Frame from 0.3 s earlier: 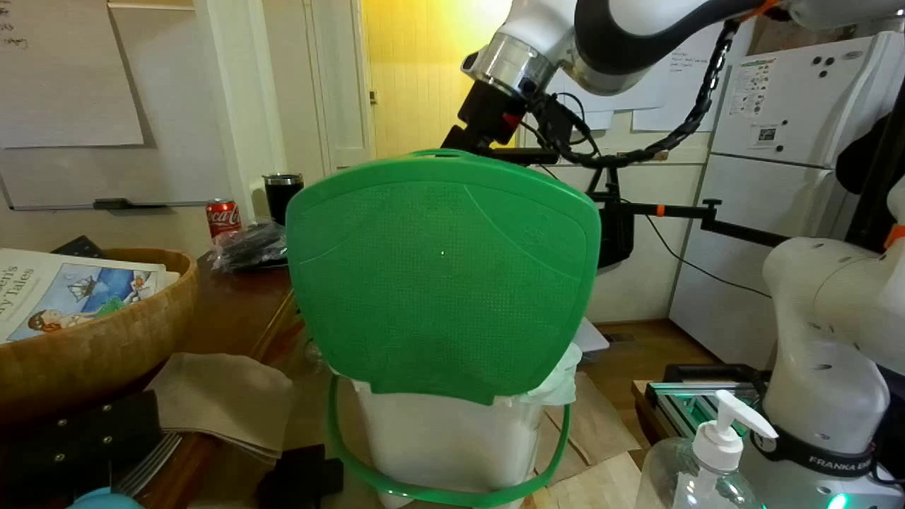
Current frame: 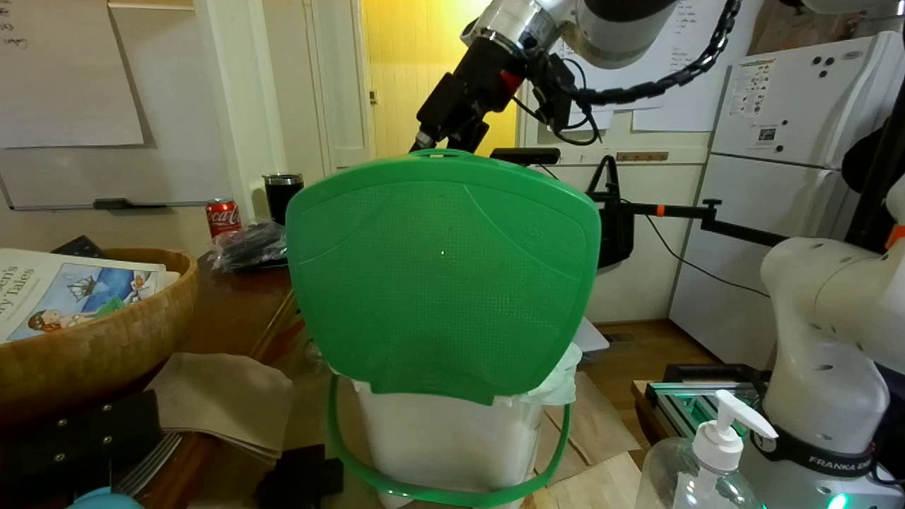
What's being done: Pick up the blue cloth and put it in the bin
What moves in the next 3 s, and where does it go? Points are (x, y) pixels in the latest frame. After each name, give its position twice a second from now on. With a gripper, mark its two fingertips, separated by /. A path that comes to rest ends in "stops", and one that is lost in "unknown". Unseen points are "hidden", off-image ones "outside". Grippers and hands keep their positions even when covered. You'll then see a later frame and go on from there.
green bin lid: (443, 274) (443, 274) (443, 274) (443, 276) (445, 281) (451, 305) (451, 348)
gripper: (435, 181)/(412, 169) (429, 165)/(410, 125) (446, 185)/(434, 139) (447, 226)/(435, 196) (453, 220)/(438, 214) (467, 215)/(452, 227) (489, 211)/(476, 233)

